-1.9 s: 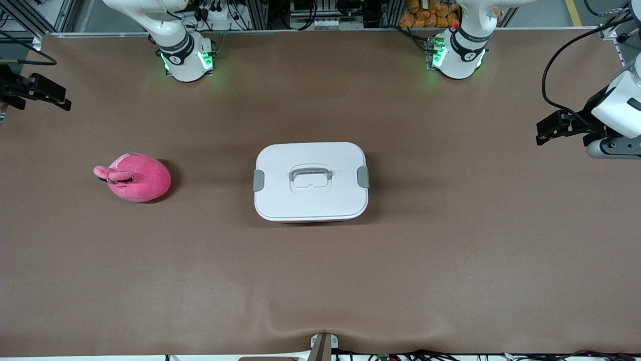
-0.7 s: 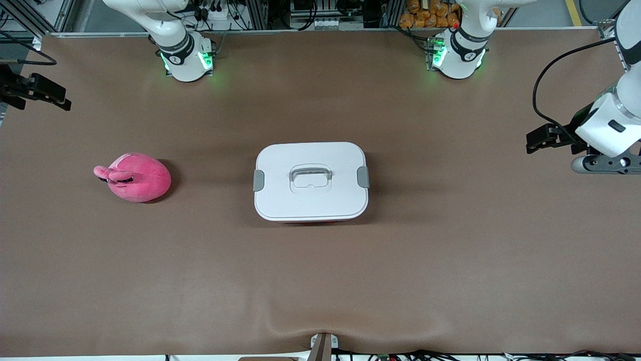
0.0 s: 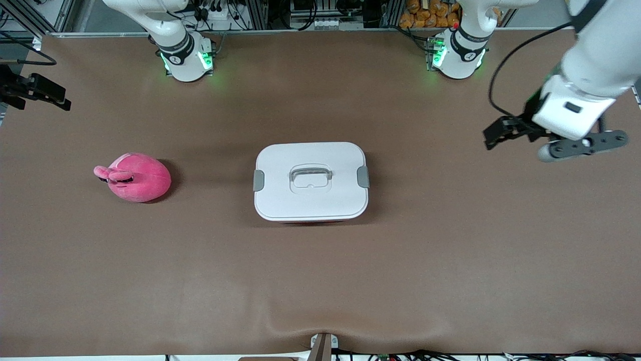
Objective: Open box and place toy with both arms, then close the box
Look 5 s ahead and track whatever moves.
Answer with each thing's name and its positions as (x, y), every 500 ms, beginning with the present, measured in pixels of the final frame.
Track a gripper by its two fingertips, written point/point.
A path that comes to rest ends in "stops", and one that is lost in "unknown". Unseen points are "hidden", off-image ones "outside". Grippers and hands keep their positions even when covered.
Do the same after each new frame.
robot's left gripper: (491, 149)/(531, 142) (397, 157)/(430, 142) (345, 174)/(364, 150) (314, 172)/(321, 146) (308, 177)/(311, 153) (309, 176)/(311, 158) (309, 173)/(310, 160) (309, 172)/(310, 161) (309, 171)/(310, 163) stops
robot's right gripper: (25, 105)/(68, 106) (25, 105)/(68, 106) (27, 106)/(70, 107) (30, 108)/(71, 109) (38, 116)/(78, 117) (44, 124)/(83, 124) (56, 138)/(94, 134) (61, 153)/(96, 139) (76, 162)/(105, 142) (92, 172)/(113, 147) (104, 187)/(116, 158)

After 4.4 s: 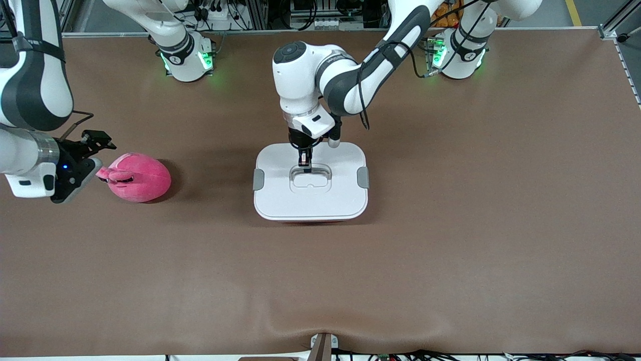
white box lid with grey handle: (311, 182) (313, 183) (315, 185) (317, 187) (385, 221) (476, 246) (482, 238) (487, 229) stops
pink plush toy: (136, 178) (136, 178) (136, 178) (136, 178) (136, 178) (135, 179) (140, 177) (145, 174) (161, 171) (187, 167) (221, 162)
robot's left gripper: (309, 168)/(309, 166) (309, 169)/(309, 167) (309, 168)/(309, 167) (316, 172)/(316, 170) (384, 206)/(383, 204) (475, 232)/(474, 230) (510, 236)/(509, 234) (498, 216)/(498, 214) stops
robot's right gripper: (89, 171)/(112, 146) (103, 184)/(117, 156) (111, 195)/(119, 166) (117, 193)/(122, 165) (116, 187)/(117, 174) (112, 183)/(113, 180) (109, 174)/(110, 171) (116, 168)/(117, 165) (133, 161)/(135, 157) (162, 154)/(165, 152) (197, 146)/(201, 144)

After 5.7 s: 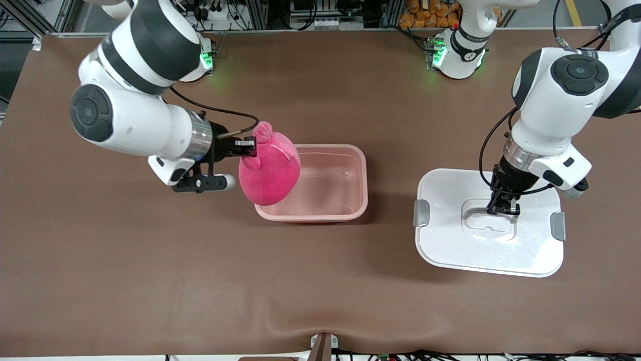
white box lid with grey handle: (490, 223) (492, 207) (490, 200) (485, 201) (480, 202) (477, 203) (475, 204) (475, 204) (470, 204) stops
pink plush toy: (268, 165) (294, 169) (291, 174) (292, 180) (293, 185) (296, 188) (303, 189) (315, 187) stops
robot's left gripper: (494, 211)/(494, 209) (499, 195)/(499, 193) (498, 189)/(498, 187) (493, 192)/(492, 190) (489, 193)/(489, 191) (485, 193)/(485, 191) (483, 194)/(483, 192) (483, 194)/(483, 192) (476, 194)/(476, 192) stops
robot's right gripper: (252, 153)/(255, 152) (279, 158)/(282, 157) (276, 164)/(280, 164) (273, 171)/(276, 171) (281, 181)/(284, 180) (283, 185)/(286, 185) (303, 189)/(306, 189) (322, 192)/(325, 192) (334, 191)/(337, 191) (324, 193)/(345, 192) (321, 187)/(349, 186)

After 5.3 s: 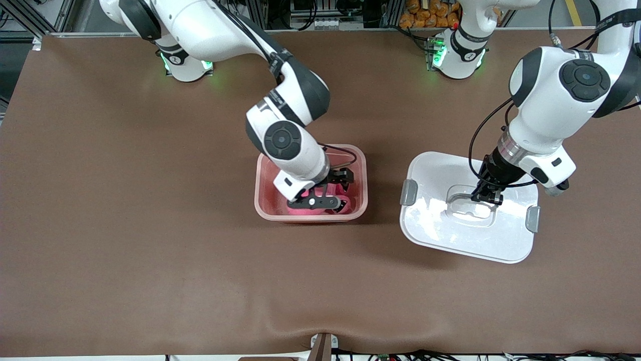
white box lid with grey handle: (470, 207) (466, 207) (423, 194) (378, 186) (352, 184) (333, 183) (314, 182) stops
robot's left gripper: (478, 198)/(478, 196) (477, 198)/(477, 196) (431, 185)/(431, 183) (382, 172)/(382, 170) (335, 170)/(335, 168) (317, 164)/(318, 162) (312, 167)/(312, 166) stops
robot's right gripper: (315, 184)/(345, 183) (272, 183)/(305, 185) (232, 175)/(265, 180) (182, 171)/(220, 176) (117, 168)/(155, 175) (81, 148)/(120, 154) (43, 133)/(85, 138) (33, 118)/(74, 123) (52, 108)/(91, 110) (48, 109)/(88, 111) (47, 109)/(87, 111)

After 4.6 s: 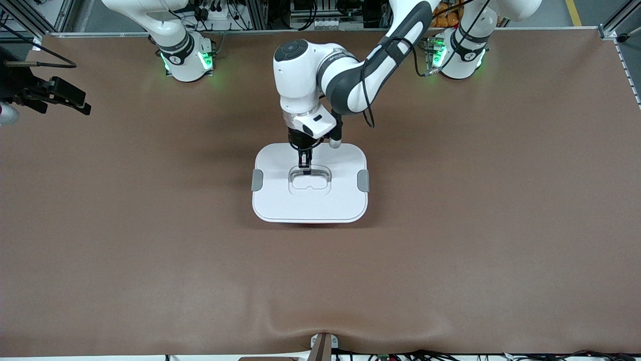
robot's left gripper: (309, 170)/(309, 168) (309, 170)/(310, 169) (309, 170)/(309, 169) (309, 170)/(309, 168) (308, 168)/(308, 167) (308, 173)/(308, 162) (307, 177)/(308, 155) (315, 179)/(314, 156) (368, 198)/(362, 170) (435, 202)/(429, 170) (470, 177)/(470, 146)

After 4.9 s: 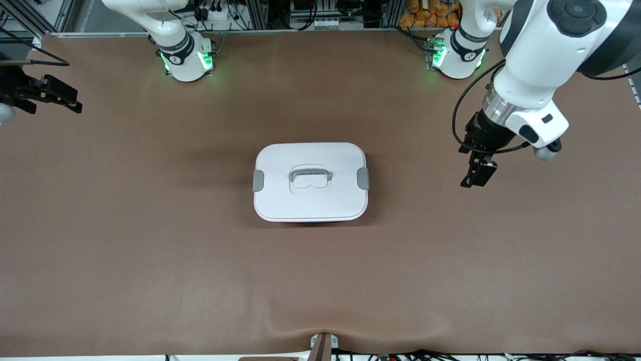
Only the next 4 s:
robot's left gripper: (467, 185)/(465, 153) (485, 172)/(494, 143) (506, 162)/(528, 139) (511, 157)/(546, 144) (517, 141)/(557, 137) (523, 137)/(565, 138) (527, 139)/(570, 140) (535, 140)/(578, 139) (540, 135)/(584, 134)

